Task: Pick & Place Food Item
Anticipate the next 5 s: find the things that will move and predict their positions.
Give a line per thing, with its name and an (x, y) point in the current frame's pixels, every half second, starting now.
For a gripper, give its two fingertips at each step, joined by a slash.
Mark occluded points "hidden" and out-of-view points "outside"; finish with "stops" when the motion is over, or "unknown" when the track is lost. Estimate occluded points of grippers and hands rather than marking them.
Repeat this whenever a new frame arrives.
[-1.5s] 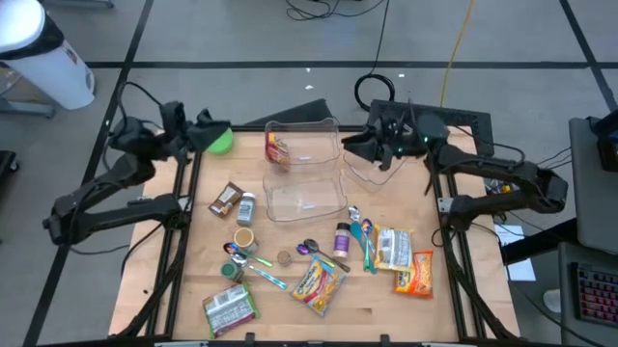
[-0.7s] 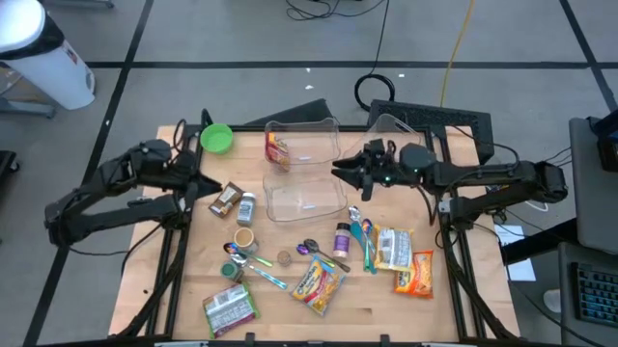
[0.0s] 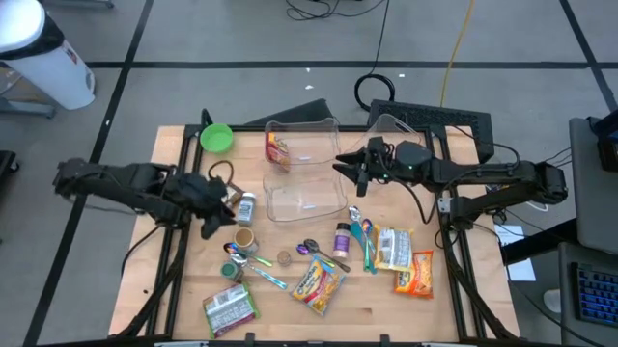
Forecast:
spice jar with tan lid: (245, 241) (245, 241) (245, 241) (245, 241) (245, 241) (245, 241) (245, 241) (245, 240) (245, 240) (250, 226) (265, 194)
robot's left gripper: (235, 217)/(236, 224) (228, 222)/(228, 231) (227, 223)/(228, 237) (231, 218)/(232, 242) (244, 223)/(244, 247) (249, 226)/(247, 249) (243, 227)/(242, 250) (247, 229)/(247, 250) (246, 230)/(245, 248) (245, 213)/(243, 232) (264, 179)/(263, 199)
robot's right gripper: (333, 164)/(336, 158) (334, 163)/(337, 156) (334, 164)/(338, 157) (334, 165)/(338, 159) (334, 167)/(338, 161) (335, 176)/(338, 170) (337, 181)/(340, 175) (337, 181)/(340, 175) (337, 181)/(340, 175) (338, 174)/(339, 168) (331, 166)/(332, 157)

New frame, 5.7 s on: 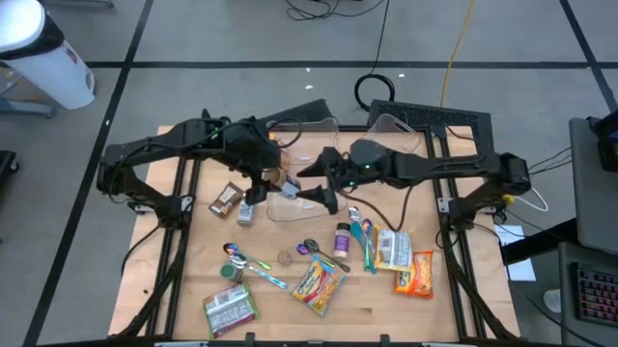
spice jar with tan lid: (282, 183) (287, 180) (291, 177) (296, 178) (298, 170) (302, 153) (306, 136) stops
robot's left gripper: (281, 170)/(281, 189) (288, 169)/(288, 188) (293, 169)/(292, 189) (299, 171)/(297, 190) (298, 161)/(299, 186) (274, 131)/(278, 154) (264, 118)/(270, 140) (292, 139)/(298, 161) (310, 146)/(313, 167) (312, 138)/(318, 160) (317, 138)/(321, 159)
robot's right gripper: (296, 194)/(297, 176) (288, 190)/(292, 172) (286, 187)/(289, 169) (284, 189)/(285, 173) (284, 185)/(286, 171) (288, 160)/(290, 147) (292, 140)/(294, 125) stops

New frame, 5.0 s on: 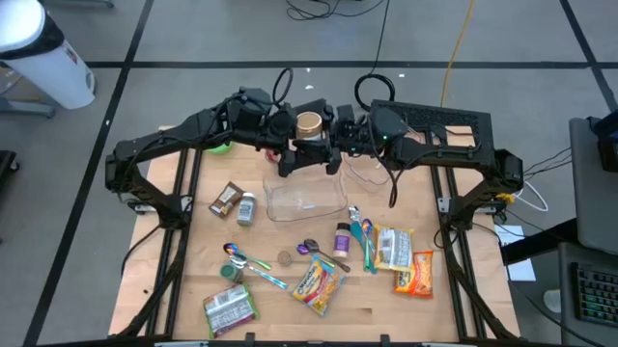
spice jar with tan lid: (309, 133) (310, 132) (305, 135) (296, 142) (291, 152) (291, 158) (292, 160) (303, 152) (348, 133) (369, 137) (382, 135)
robot's left gripper: (317, 138)/(321, 158) (317, 138)/(320, 155) (304, 138)/(308, 156) (286, 144)/(288, 163) (283, 152)/(284, 170) (281, 155)/(282, 173) (280, 152)/(282, 176) (268, 139)/(272, 164) (231, 108)/(237, 134) (216, 98)/(223, 123) (224, 111)/(227, 135)
robot's right gripper: (294, 143)/(293, 127) (293, 146)/(292, 129) (293, 147)/(292, 129) (292, 154)/(291, 137) (294, 163)/(292, 147) (295, 167)/(292, 152) (296, 170)/(293, 156) (310, 156)/(309, 141) (350, 140)/(356, 127) (371, 144)/(378, 130) (375, 152)/(381, 138)

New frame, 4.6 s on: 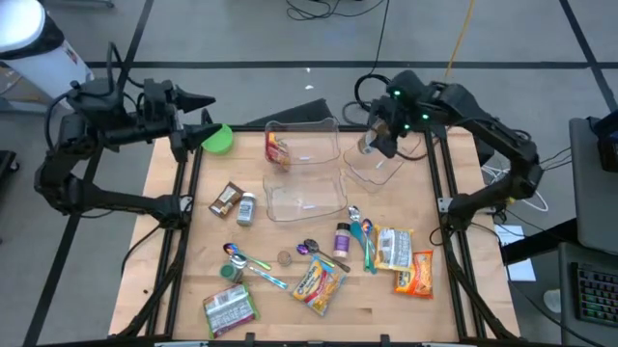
spice jar with tan lid: (373, 138) (383, 134) (384, 130) (384, 128) (383, 127) (384, 126) (384, 128) (383, 130) stops
robot's left gripper: (218, 100)/(224, 124) (227, 113)/(230, 137) (247, 131)/(248, 152) (255, 136)/(256, 155) stops
robot's right gripper: (371, 146)/(377, 132) (375, 149)/(382, 136) (373, 140)/(381, 127) (377, 130)/(389, 121) (376, 130)/(391, 125) (379, 123)/(395, 121) (376, 132)/(392, 130) (373, 133)/(389, 131) stops

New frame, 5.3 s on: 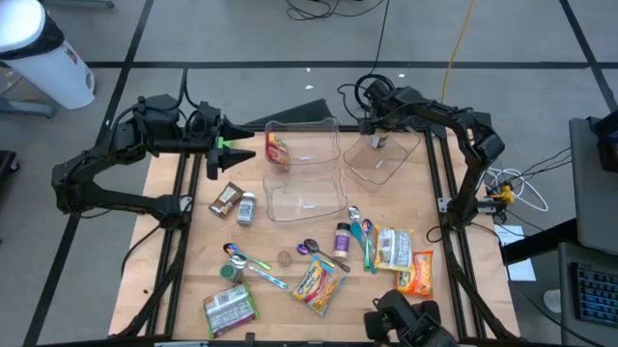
robot's left gripper: (256, 134)/(256, 153) (254, 127)/(257, 146) (253, 125)/(258, 143) (253, 125)/(258, 143) (253, 125)/(258, 143) (253, 125)/(258, 143) (253, 125)/(258, 143) (257, 116)/(261, 133) (258, 105)/(260, 120) (222, 168)/(217, 185) (216, 198)/(218, 216)
robot's right gripper: (372, 130)/(389, 128) (377, 123)/(394, 120) (357, 106)/(372, 105) (310, 146)/(313, 135) (301, 181)/(299, 161) (304, 199)/(302, 179) (308, 224)/(302, 202) (306, 222)/(301, 199) (297, 183)/(300, 160) (297, 171)/(300, 150) (298, 159)/(303, 140)

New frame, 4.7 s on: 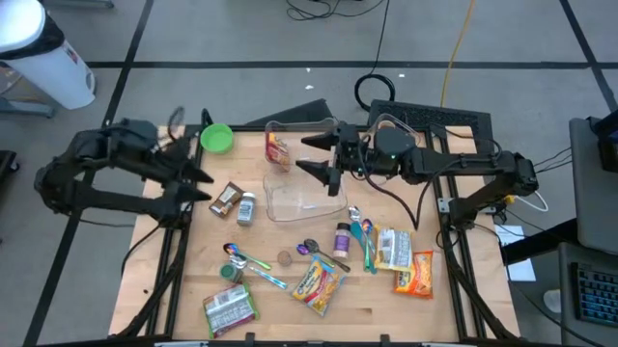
robot's left gripper: (216, 185)/(215, 200) (218, 205)/(220, 225) (216, 221)/(219, 243) (219, 245)/(225, 267) (217, 256)/(232, 273) (218, 264)/(234, 278) (217, 263)/(234, 275) (222, 265)/(238, 276) (221, 266)/(236, 276) (221, 269)/(231, 276) (221, 271)/(230, 279)
robot's right gripper: (297, 162)/(302, 142) (298, 160)/(304, 141) (299, 169)/(304, 149) (303, 213)/(303, 197) (312, 247)/(308, 229) (313, 249)/(308, 231) (312, 248)/(308, 230) stops

